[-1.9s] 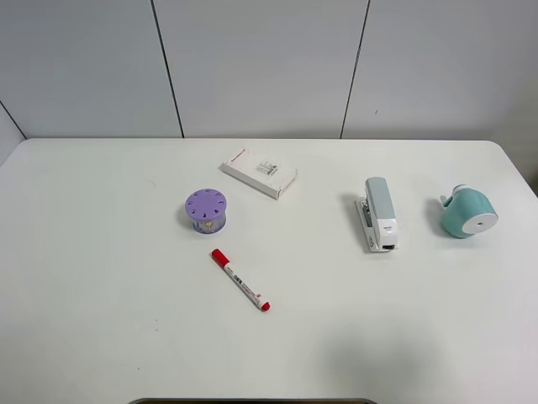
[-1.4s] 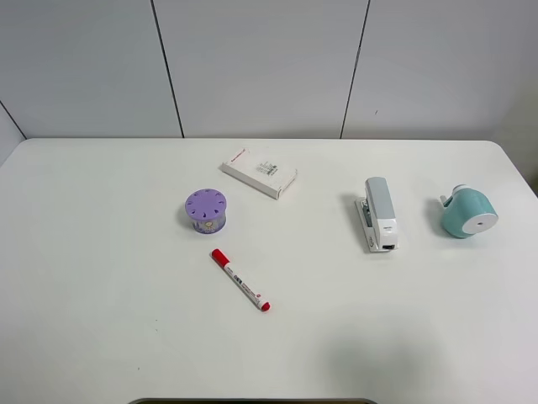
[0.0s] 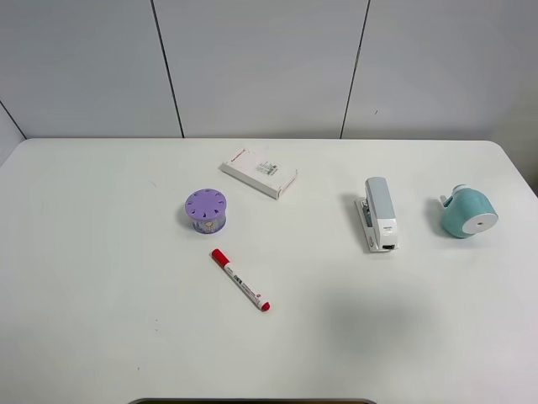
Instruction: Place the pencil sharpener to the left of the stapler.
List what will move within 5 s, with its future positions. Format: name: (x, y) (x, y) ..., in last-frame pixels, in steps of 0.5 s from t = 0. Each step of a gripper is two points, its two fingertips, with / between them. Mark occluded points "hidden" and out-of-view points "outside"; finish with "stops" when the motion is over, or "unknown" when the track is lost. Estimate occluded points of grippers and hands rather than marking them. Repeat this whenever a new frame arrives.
black robot gripper: outside outside outside (488, 188)/(536, 190) (469, 194)/(529, 197) (454, 205)/(515, 207) (445, 217)/(503, 220) (440, 225)/(496, 228) (443, 227)/(494, 226) stops

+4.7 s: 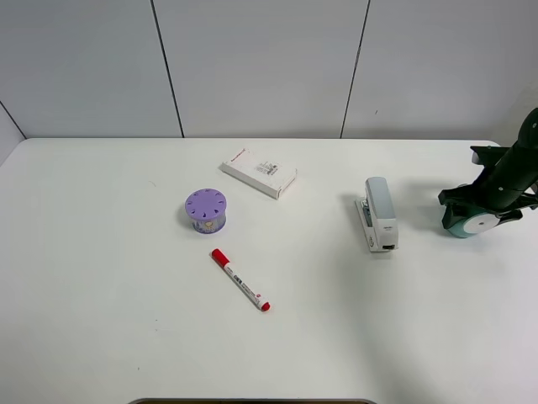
teal pencil sharpener: (470, 212) (473, 207) (485, 189) (471, 156) (439, 126) (387, 117) (347, 148) (323, 184) (317, 201) (315, 210) (315, 210)
black robot gripper: (446, 226)/(494, 225) (448, 222)/(498, 220) (457, 205)/(510, 203) (440, 173)/(498, 172) (407, 144)/(468, 145) (355, 135)/(414, 136) (319, 165)/(371, 165) (298, 200)/(344, 199) (294, 216)/(336, 216) (292, 225)/(333, 224) (292, 225)/(333, 224)

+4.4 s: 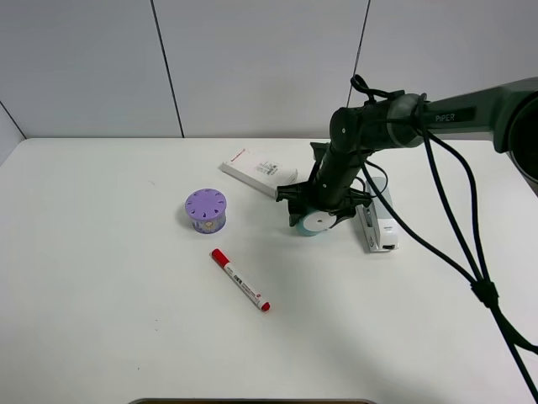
black robot gripper: (292, 225)/(333, 224) (292, 225)/(333, 224) (292, 225)/(333, 224) (292, 225)/(333, 224) (287, 224)/(333, 225) (282, 223)/(334, 226) (282, 219)/(335, 222) (287, 204)/(343, 207) (297, 179)/(358, 180) (327, 124)/(393, 123) (401, 81)/(464, 79)

